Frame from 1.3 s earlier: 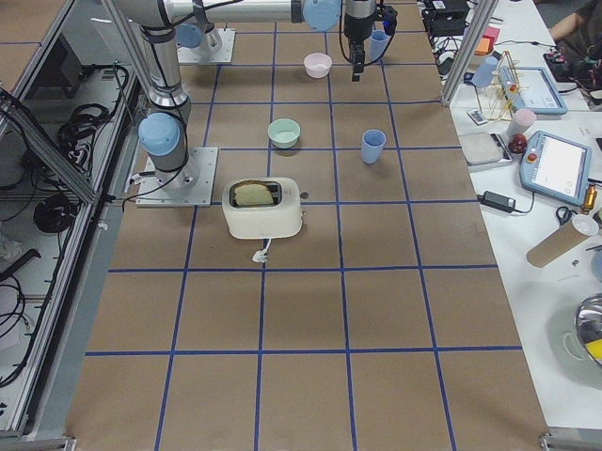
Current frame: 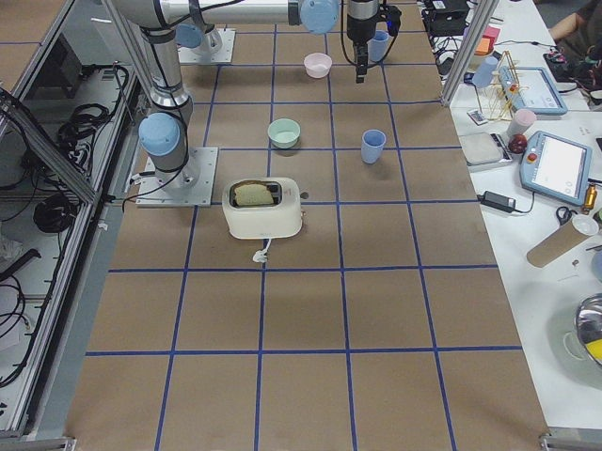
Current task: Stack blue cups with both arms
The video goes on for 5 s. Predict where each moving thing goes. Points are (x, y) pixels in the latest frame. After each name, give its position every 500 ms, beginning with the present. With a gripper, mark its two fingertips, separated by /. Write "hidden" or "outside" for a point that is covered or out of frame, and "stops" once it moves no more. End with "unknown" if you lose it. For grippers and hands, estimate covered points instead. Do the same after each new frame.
blue cup: (378, 46) (378, 46) (378, 46) (377, 46) (375, 48) (373, 52) (363, 71) (352, 92) stops
robot's left gripper: outside outside (367, 8)/(370, 21) (379, 25)/(383, 38) (380, 39)/(382, 45) (380, 46)/(380, 47) (366, 79)/(366, 80) (357, 90)/(357, 92) (346, 58)/(348, 70) (320, 15)/(320, 29) outside/(311, 12)
robot's right gripper: (358, 63)/(360, 83) (356, 62)/(358, 82) (356, 62)/(358, 81) (356, 62)/(358, 81) (356, 62)/(358, 81) (356, 62)/(358, 81) (356, 62)/(358, 81) (356, 62)/(358, 81) (356, 62)/(358, 81) (359, 64)/(361, 84) (374, 88)/(375, 107)

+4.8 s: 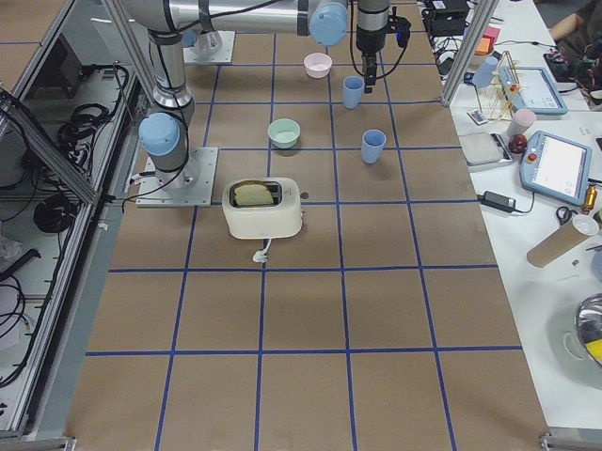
blue cup: (373, 147) (373, 147) (373, 147) (373, 147) (372, 138) (371, 122) (368, 104) (359, 82) (353, 65) (353, 70) (353, 74)
robot's left gripper: (312, 6)/(312, 20) outside/(312, 3) outside stops
robot's right gripper: (367, 74)/(369, 93) (381, 106)/(382, 126) (379, 128)/(380, 147) (376, 139)/(376, 158) (374, 147)/(374, 160) (375, 144)/(375, 145) (369, 102)/(369, 103) (356, 69)/(356, 70) (352, 68)/(352, 68) (352, 72)/(352, 73) (353, 73)/(353, 78)

